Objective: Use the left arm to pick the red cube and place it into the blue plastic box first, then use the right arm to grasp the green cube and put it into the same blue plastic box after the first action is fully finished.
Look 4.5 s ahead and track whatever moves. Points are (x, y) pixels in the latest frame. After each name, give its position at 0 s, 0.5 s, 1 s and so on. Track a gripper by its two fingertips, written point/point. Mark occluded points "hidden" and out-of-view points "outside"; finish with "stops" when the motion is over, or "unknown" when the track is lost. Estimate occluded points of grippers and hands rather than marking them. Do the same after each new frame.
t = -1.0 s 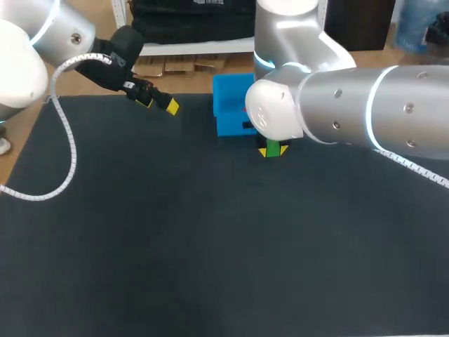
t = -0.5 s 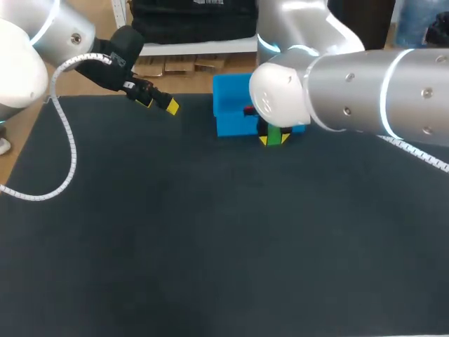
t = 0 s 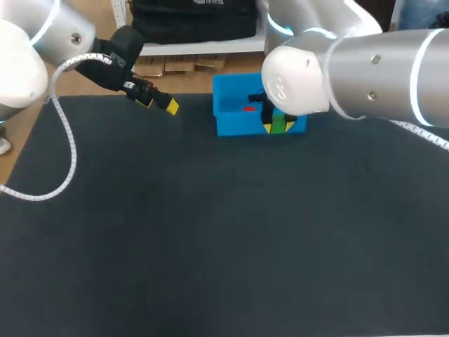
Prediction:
green cube: (279, 124) (282, 113) (286, 103) (291, 88) (294, 67) (291, 52) (286, 42) (284, 40) (283, 43) hidden
robot's right gripper: (269, 132)/(282, 130) (274, 124)/(287, 123) (275, 113)/(289, 111) (279, 96)/(294, 94) (282, 75)/(296, 72) (279, 59)/(293, 56) (274, 48)/(288, 46) (272, 45)/(285, 43) (271, 50)/(284, 47) (271, 54)/(283, 51)

